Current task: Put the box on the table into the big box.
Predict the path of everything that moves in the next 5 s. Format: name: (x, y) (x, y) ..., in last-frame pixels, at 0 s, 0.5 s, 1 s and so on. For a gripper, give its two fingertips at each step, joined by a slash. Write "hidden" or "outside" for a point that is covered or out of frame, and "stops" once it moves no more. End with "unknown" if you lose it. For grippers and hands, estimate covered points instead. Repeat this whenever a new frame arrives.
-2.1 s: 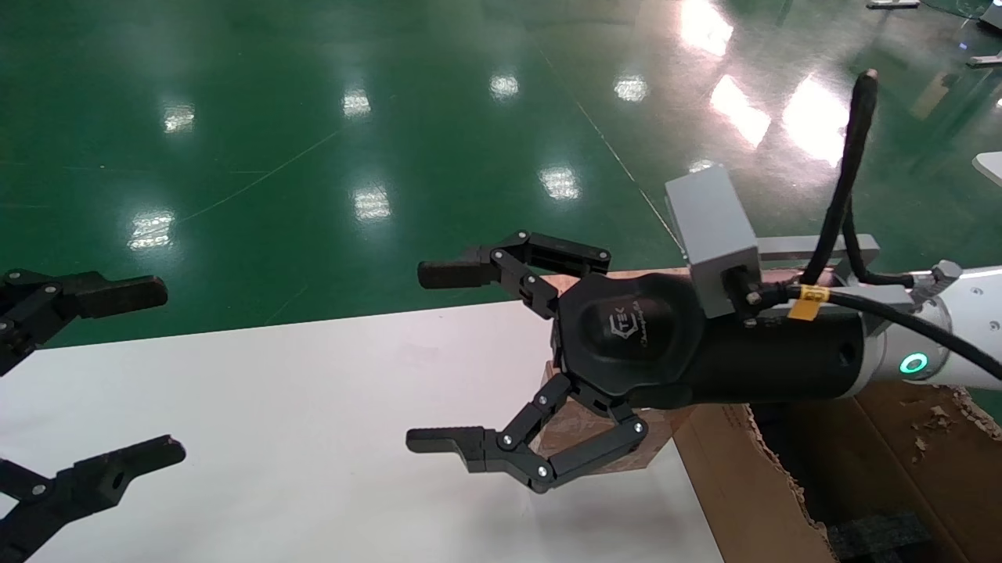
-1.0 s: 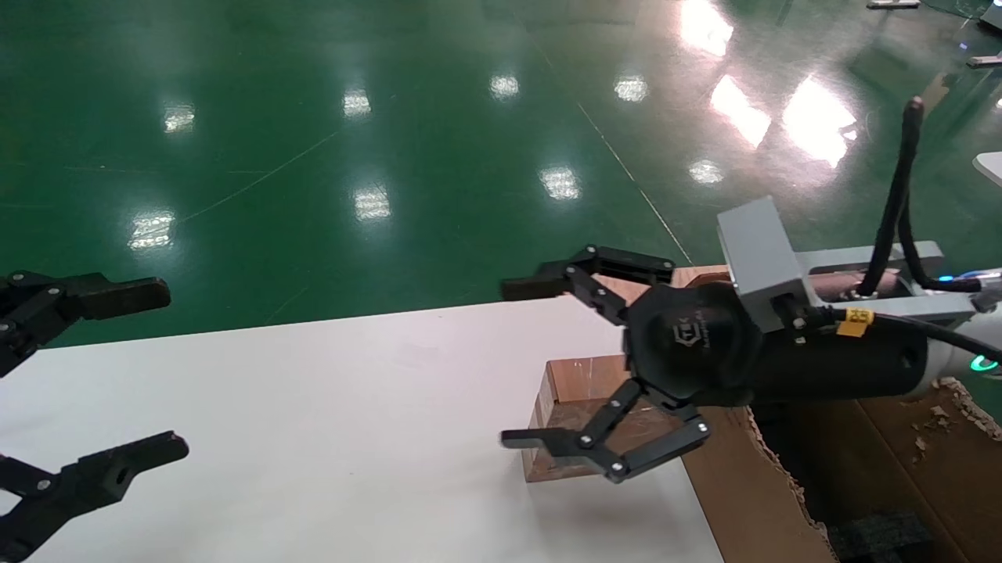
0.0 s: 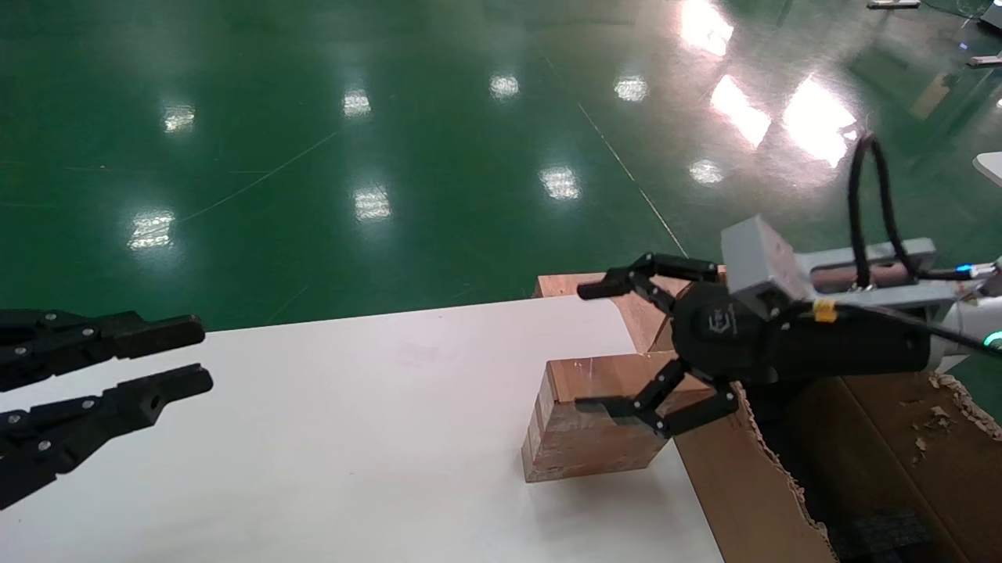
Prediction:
small brown cardboard box: (607, 414) (607, 414) (607, 414) (607, 414) (607, 413) (607, 409) (606, 406) (624, 339) (707, 201) (938, 153) (937, 263)
left gripper: (202, 330)/(210, 378) (204, 349)/(207, 357) (204, 349)/(207, 357) (204, 349)/(207, 357) (199, 341)/(204, 368) (187, 322)/(197, 398) (175, 304)/(190, 428) (167, 292)/(185, 447) stops
right gripper: (578, 291)/(575, 405) (611, 311)/(615, 413) (609, 319)/(617, 413) (618, 326)/(625, 416) (623, 332)/(627, 415) (621, 339)/(623, 408) (619, 345)/(618, 401) (650, 284)/(639, 326) (712, 155)/(686, 185) outside (1000, 250)/(991, 267)

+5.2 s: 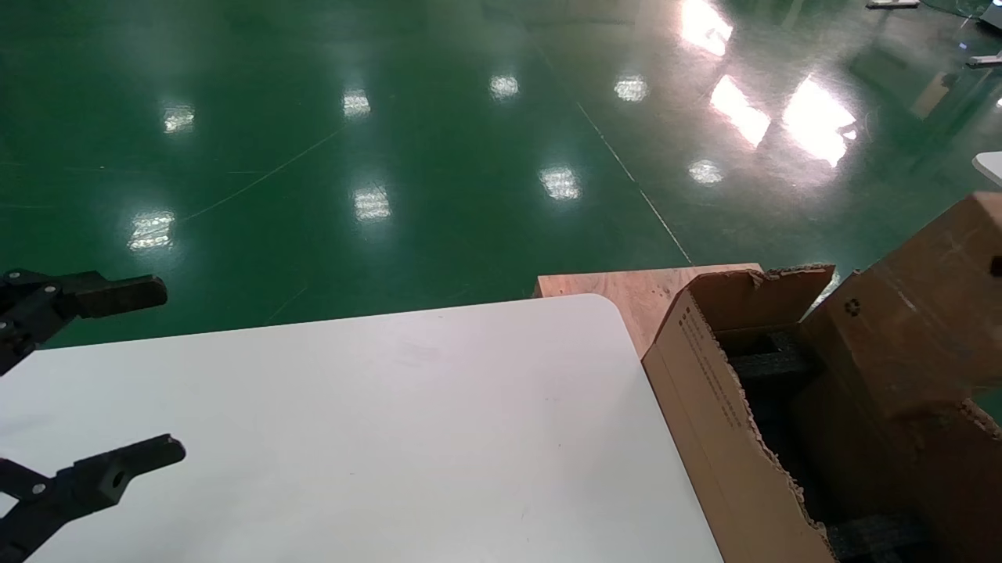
small brown cardboard box: (936, 306) (903, 350) (928, 372) (928, 387) (913, 399) (906, 414) (896, 425) (889, 433) (886, 439) (883, 440) (847, 458)
right gripper: (1000, 250)/(991, 267) (963, 297)/(932, 313) (991, 319)/(962, 335) (989, 334)/(960, 350) (969, 346)/(938, 362) (958, 365)/(927, 381) (945, 383)/(914, 395) (931, 400)/(898, 411) (924, 411)/(891, 421) (929, 414)/(887, 426) (938, 413)/(882, 428)

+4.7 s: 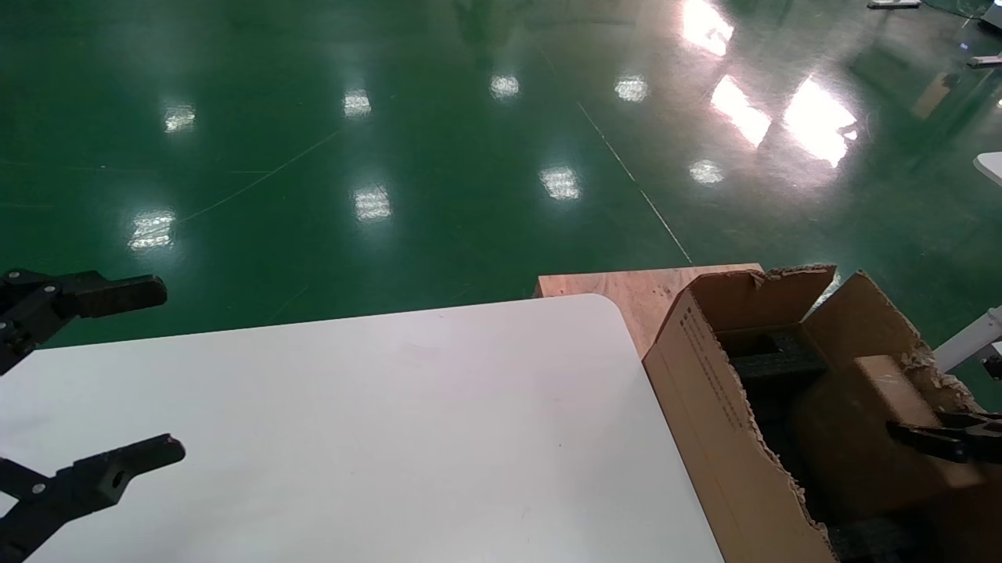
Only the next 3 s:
small brown cardboard box: (881, 439) (824, 471) stops
right gripper: (933, 414)/(886, 427) (941, 413)/(880, 428) (865, 276)/(802, 308) (806, 199)/(744, 242) (785, 140)/(720, 193) (661, 152)/(610, 218) (542, 185)/(504, 273)

